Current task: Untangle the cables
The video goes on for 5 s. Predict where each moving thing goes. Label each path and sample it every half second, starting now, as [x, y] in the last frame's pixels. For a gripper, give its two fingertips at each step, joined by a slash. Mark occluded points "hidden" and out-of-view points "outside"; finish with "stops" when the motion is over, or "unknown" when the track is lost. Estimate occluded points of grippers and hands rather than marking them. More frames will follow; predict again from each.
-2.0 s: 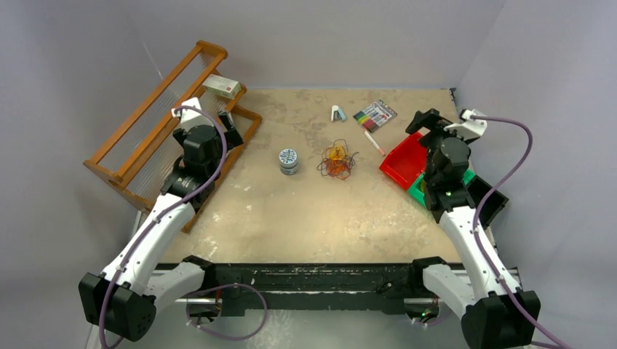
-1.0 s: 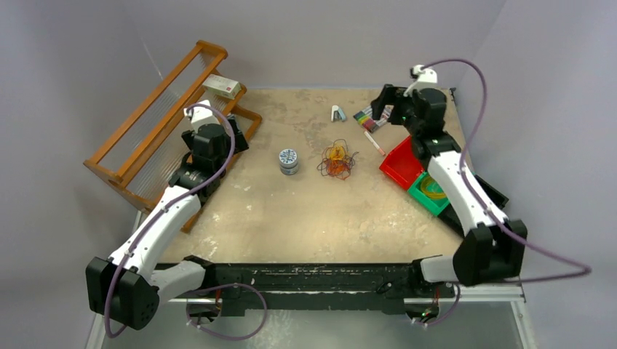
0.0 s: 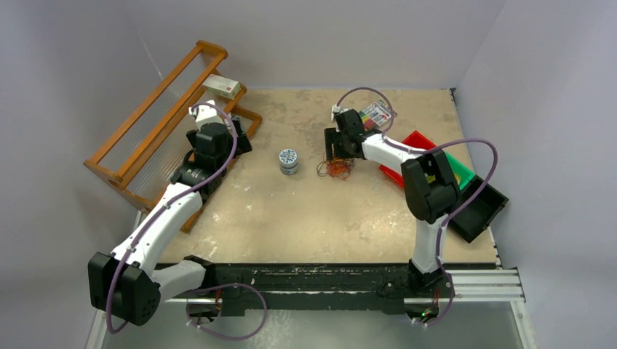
thin purple cable: [337, 161] [326, 183] [312, 189] [311, 190] [311, 190] [311, 190] [311, 189] [313, 185] [314, 181] stops
thin purple cable: [334, 165] [323, 188] [307, 198] stops
thin yellow cable: [336, 158] [322, 180] [309, 187] stops
thin orange cable: [337, 168] [328, 190] [316, 197] stops
robot's left gripper: [216, 144]/[244, 136] [219, 144]/[247, 136] [221, 145]/[249, 136] [236, 151]/[263, 145] [237, 151]/[263, 145] [236, 151]/[263, 145] [233, 150]/[261, 143] [232, 137]/[259, 130] [266, 151]/[294, 154] [276, 160]/[301, 172] [290, 159]/[311, 178]
robot's right gripper: [328, 156]/[345, 154] [318, 176]/[321, 175] [307, 176]/[325, 168] [321, 172]/[337, 170] [318, 177]/[330, 176] [319, 172]/[325, 172] [320, 170]/[320, 170] [327, 167]/[327, 167] [330, 156]/[330, 156] [325, 159]/[325, 159] [318, 156]/[318, 156]

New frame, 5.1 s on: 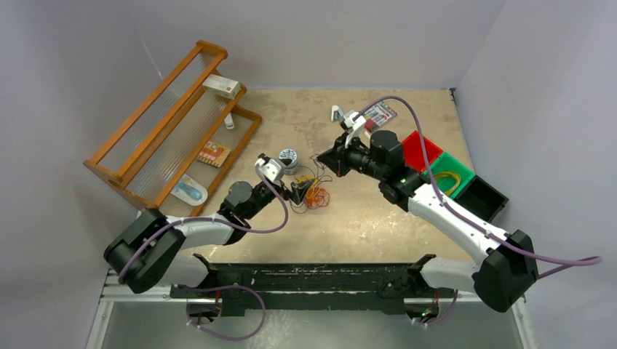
thin purple cable: [312, 179] [310, 177] [318, 167] [330, 145] [352, 128] [406, 105] [422, 117] [428, 122] [425, 132] [430, 121] [420, 121]
robot's left gripper: [293, 159]/[314, 179] [310, 154]/[329, 173] [321, 170]/[324, 173] [322, 177]/[323, 178] [317, 184]/[320, 186] [314, 187]/[317, 189] [308, 178]/[317, 184] [304, 165]/[318, 171] [293, 160]/[312, 163] stops
robot's right gripper: [318, 156]/[318, 156] [315, 154]/[315, 154] [320, 143]/[320, 143] [337, 119]/[337, 119] [376, 89]/[376, 89] [426, 73]/[426, 73] [444, 81]/[444, 81] [447, 94]/[447, 94] [432, 112]/[432, 112] [441, 99]/[441, 99] [442, 86]/[442, 86]

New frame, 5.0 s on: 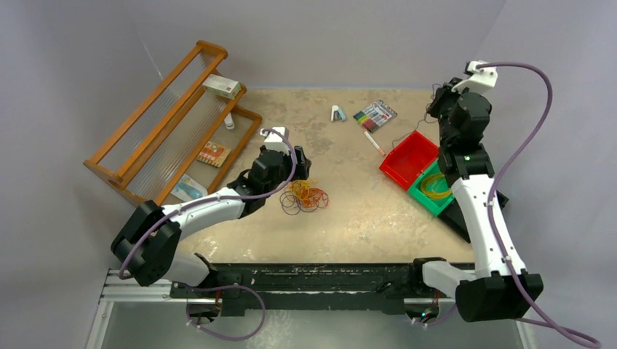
thin purple cable: [419, 121] [421, 137] [416, 148] [413, 156] [408, 161] [404, 164] [375, 160] [356, 158] stops
red bin: [410, 160] [410, 160] [410, 160] [410, 160] [410, 160] [406, 162] [375, 157] [356, 155] stops
green bin: [442, 183] [442, 183] [442, 183] [442, 183] [441, 183] [436, 183] [408, 173] [391, 168] stops
black bin: [475, 207] [475, 207] [475, 207] [475, 207] [474, 207] [470, 206] [442, 192] [426, 184] stops
coiled yellow cable: [440, 185] [440, 185] [440, 185] [440, 185] [439, 185] [435, 185] [407, 175] [390, 169] stops
robot's left gripper: [289, 160]/[309, 161] [289, 162]/[310, 163] [283, 163]/[304, 164] [280, 163]/[302, 164] [279, 165]/[300, 166] [278, 164]/[299, 165] [276, 164]/[297, 164] [261, 158]/[283, 156] [256, 160]/[282, 156] [265, 164]/[286, 161] [272, 176]/[291, 174]
robot's right gripper: [441, 88]/[441, 88] [439, 110]/[439, 110] [439, 117]/[439, 117] [427, 131]/[427, 131] [411, 149]/[411, 149] [395, 154]/[395, 154] [372, 152]/[372, 153] [338, 160]/[340, 159] [344, 143]/[356, 140] [343, 137]/[356, 133] [315, 170]/[323, 163]

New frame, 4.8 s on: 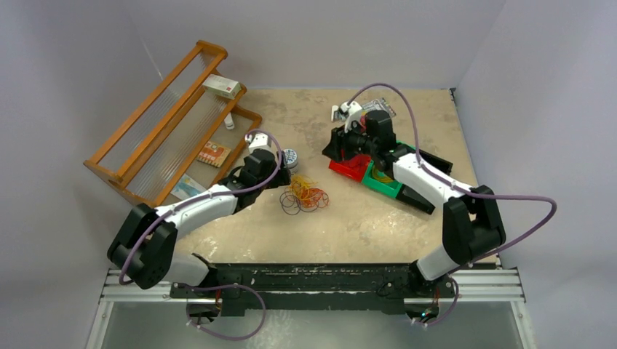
thin purple cable: [299, 201] [299, 201] [299, 201] [299, 200] [308, 181] [317, 163] [337, 143] [373, 124] [397, 109] [377, 105] [344, 116]
thin yellow cable: [302, 188] [302, 188] [304, 188] [302, 187] [298, 185] [294, 183] [292, 182] [291, 183] [290, 183] [294, 188] [295, 190]
robot's left gripper: [270, 175]/[289, 173] [276, 180]/[295, 178] [278, 183]/[297, 181] [284, 178]/[292, 177] [281, 176]/[282, 175] [278, 178]/[278, 178] [277, 178]/[278, 178] [275, 181]/[276, 181] [274, 181]/[275, 181] [271, 179]/[275, 178] [273, 152]/[286, 152]
robot's right gripper: [322, 152]/[331, 146] [317, 192]/[325, 185] [318, 197]/[326, 191] [322, 192]/[322, 192] [323, 160]/[323, 160] [345, 120]/[345, 120] [383, 77]/[383, 77] [444, 55]/[444, 55] [487, 32]/[487, 32] [462, 16]/[462, 16] [381, 44]/[381, 44]

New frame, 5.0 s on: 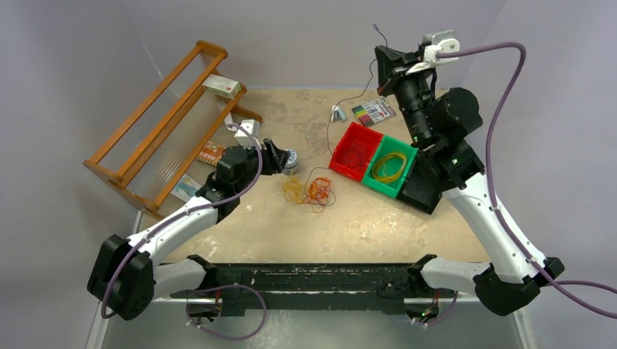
thin purple cable: [341, 118] [339, 119] [339, 120] [331, 130] [338, 133] [350, 137] [358, 141] [359, 145] [358, 147] stops
robot's left gripper: [276, 152]/[289, 153] [303, 177]/[316, 185] [312, 182]/[314, 184] [308, 160]/[309, 160] [309, 131]/[310, 131] [332, 126]/[333, 126] [348, 129]/[349, 130] [352, 135]/[353, 136] [343, 137]/[353, 141] [320, 141]/[333, 144] [297, 146]/[313, 147]
robot's right gripper: [380, 45]/[380, 45] [373, 49]/[373, 49] [371, 52]/[371, 52] [366, 83]/[366, 83] [359, 116]/[359, 116] [375, 114]/[375, 114] [378, 109]/[378, 109] [370, 114]/[370, 114] [369, 115]/[369, 115] [363, 120]/[363, 120] [357, 126]/[357, 126]

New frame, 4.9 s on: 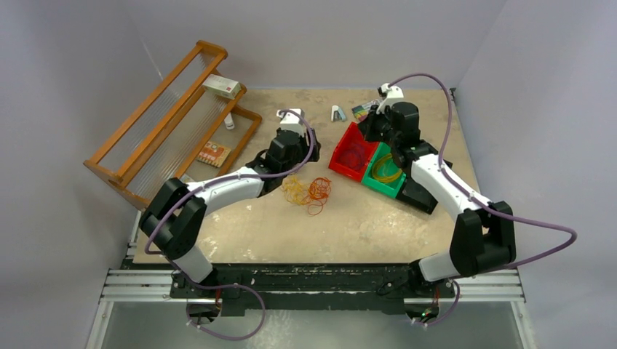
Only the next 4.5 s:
robot's left gripper: [303, 144]/[319, 144] [286, 153]/[304, 153] [281, 158]/[300, 158] [279, 160]/[298, 160] [275, 162]/[297, 161] [270, 180]/[289, 179] [279, 184]/[286, 184] [274, 179]/[275, 179] stops
robot's right gripper: [359, 124]/[359, 124] [355, 143]/[355, 143] [358, 140]/[358, 140] [359, 137]/[365, 137] [356, 121]/[368, 120] [349, 142]/[360, 140] [341, 151]/[351, 148] [311, 168]/[317, 162] [300, 181]/[305, 173] [299, 191]/[302, 186]

